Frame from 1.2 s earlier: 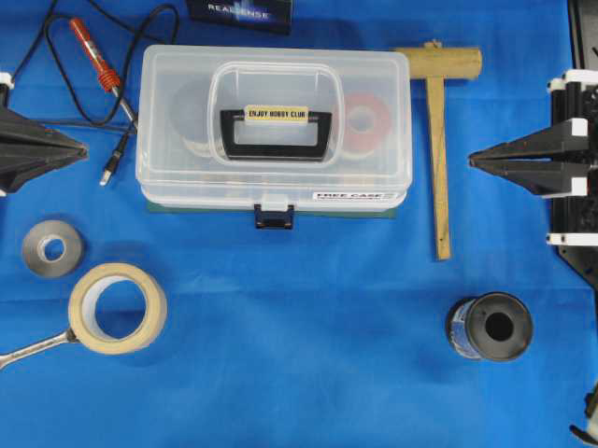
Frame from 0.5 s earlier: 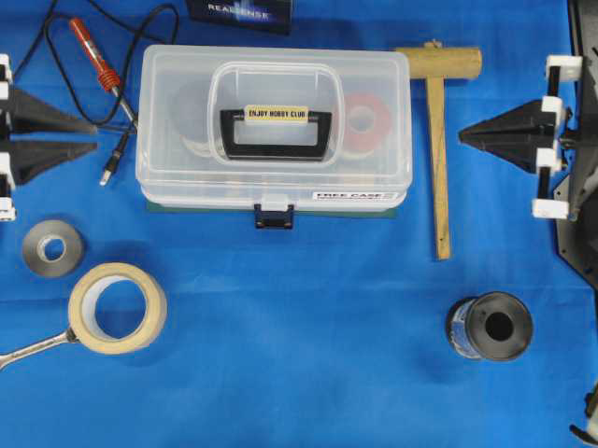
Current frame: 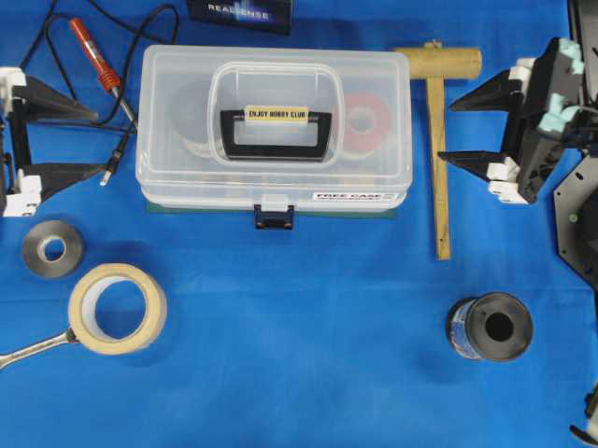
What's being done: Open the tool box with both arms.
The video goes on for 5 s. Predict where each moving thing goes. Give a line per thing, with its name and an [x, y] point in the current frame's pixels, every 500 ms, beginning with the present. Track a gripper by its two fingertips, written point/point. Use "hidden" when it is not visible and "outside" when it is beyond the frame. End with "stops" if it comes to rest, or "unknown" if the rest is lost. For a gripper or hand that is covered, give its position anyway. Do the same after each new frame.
clear plastic toolbox lid: [274, 119] [274, 119] [274, 119] [275, 113] [278, 102] [280, 81] [280, 42] [281, 19] [281, 12] stops
robot's left gripper: [96, 112]/[106, 173] [114, 101]/[128, 159] [125, 91]/[141, 150] [125, 83]/[141, 143] [123, 61]/[142, 123] [113, 17]/[140, 79] outside/[137, 33] outside outside outside outside
robot's right gripper: [441, 158]/[458, 102] [419, 157]/[436, 101] [407, 153]/[424, 97] [410, 147]/[427, 89] [422, 123]/[443, 63] [426, 85]/[453, 27] [425, 43]/outside outside outside outside outside

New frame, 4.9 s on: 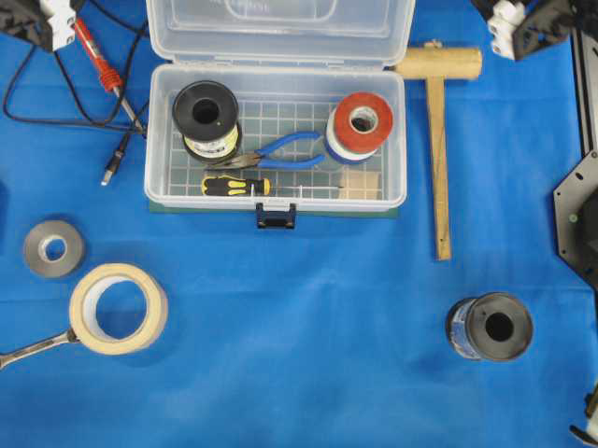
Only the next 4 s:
robot's left gripper: outside outside [118, 63]/[137, 125] [127, 149]/[125, 215] [84, 149]/[81, 216] [74, 147]/[71, 214] stops
robot's right gripper: outside [467, 5]/outside [414, 141]/[431, 81] [419, 216]/[422, 151] [466, 217]/[468, 151] [473, 209]/[476, 145] stops

